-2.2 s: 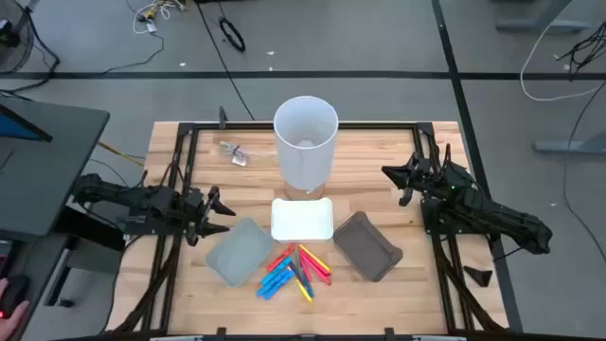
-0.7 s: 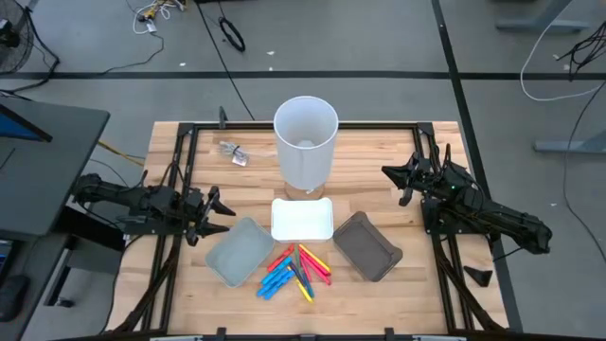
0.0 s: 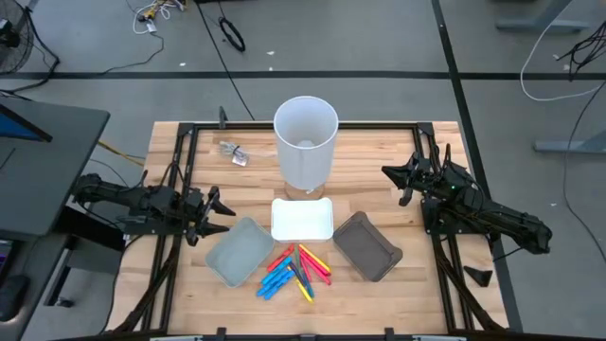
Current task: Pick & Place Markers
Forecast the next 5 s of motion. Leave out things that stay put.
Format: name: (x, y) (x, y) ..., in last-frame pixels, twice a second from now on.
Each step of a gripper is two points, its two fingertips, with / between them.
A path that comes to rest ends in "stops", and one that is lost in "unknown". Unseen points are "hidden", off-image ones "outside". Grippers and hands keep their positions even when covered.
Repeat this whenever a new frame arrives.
robot's left gripper: (236, 216)/(230, 229) (236, 216)/(230, 229) (234, 212)/(228, 225) (234, 210)/(230, 223) (236, 211)/(235, 224) (229, 210)/(232, 223) (219, 214)/(227, 225) (214, 215)/(227, 221) (219, 227)/(232, 234) (234, 240)/(247, 246) (248, 254)/(260, 260)

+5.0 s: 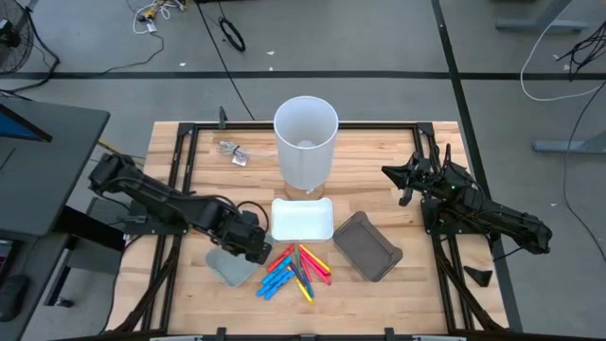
robot's left gripper: (248, 254)/(260, 260) (259, 252)/(272, 259) (270, 258)/(284, 266) (271, 260)/(284, 268) (274, 270)/(287, 279) (282, 276)/(294, 286) (283, 277)/(294, 288) (282, 279)/(293, 290) (281, 281)/(291, 292) (282, 282)/(292, 292) (286, 285)/(290, 289)

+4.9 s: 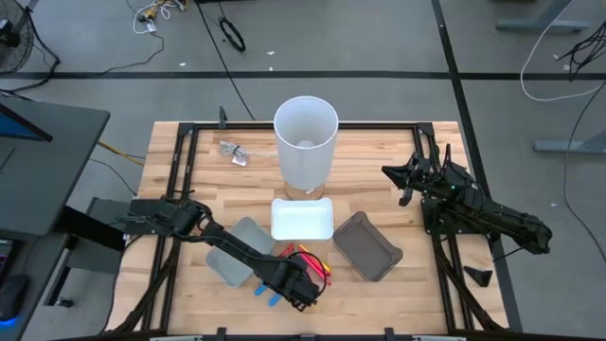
blue marker: (283, 291) (283, 291) (283, 292) (276, 286) (262, 272) (244, 257) (242, 253) stops
robot's left gripper: (285, 285)/(290, 290) (286, 285)/(290, 289) (286, 285)/(289, 288) (280, 278)/(283, 282) (265, 265)/(269, 268) (249, 248)/(253, 251) (248, 246)/(251, 249) (244, 245)/(248, 248) (240, 244)/(243, 247) stops

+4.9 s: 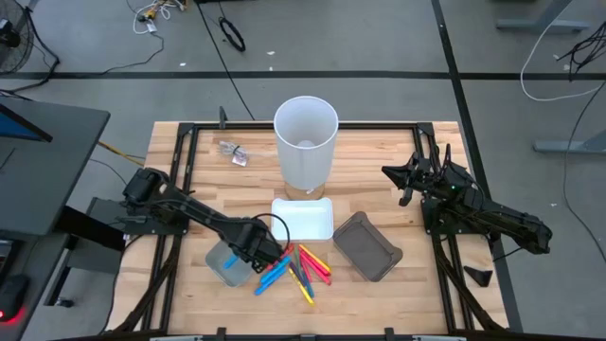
robot's left gripper: (242, 248)/(244, 251) (238, 242)/(241, 245) (239, 243)/(242, 246) (238, 242)/(243, 247) (237, 240)/(245, 248) (236, 240)/(246, 249) (238, 239)/(248, 249) (242, 240)/(251, 251) (239, 244)/(248, 255) (241, 244)/(251, 255) (246, 254)/(257, 264)

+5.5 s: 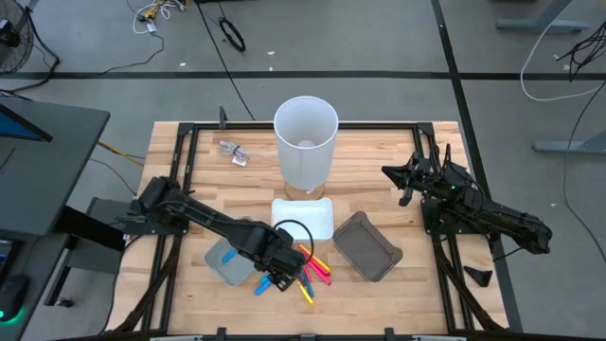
robot's left gripper: (267, 262)/(277, 273) (274, 268)/(285, 279) (273, 267)/(284, 278) (275, 270)/(286, 281) (278, 274)/(288, 284) (279, 275)/(288, 286) (280, 276)/(289, 287) (279, 278)/(288, 289) (275, 272)/(284, 283) stops

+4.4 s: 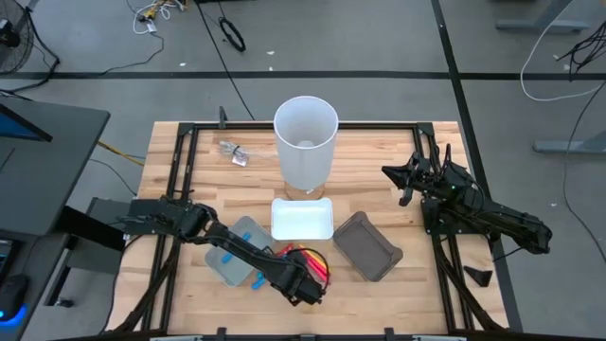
blue marker: (268, 278) (268, 278) (268, 278) (269, 283) (273, 292) (272, 295) (269, 294) (265, 293) (261, 281) (253, 260) (242, 243)
robot's left gripper: (274, 269)/(283, 280) (278, 268)/(287, 279) (276, 271)/(285, 281) (278, 277)/(285, 286) (281, 282)/(285, 286) (282, 286)/(284, 289) (281, 285)/(284, 288) (277, 279)/(280, 282) (273, 267)/(276, 271) (264, 246)/(267, 250) (254, 231)/(256, 234)

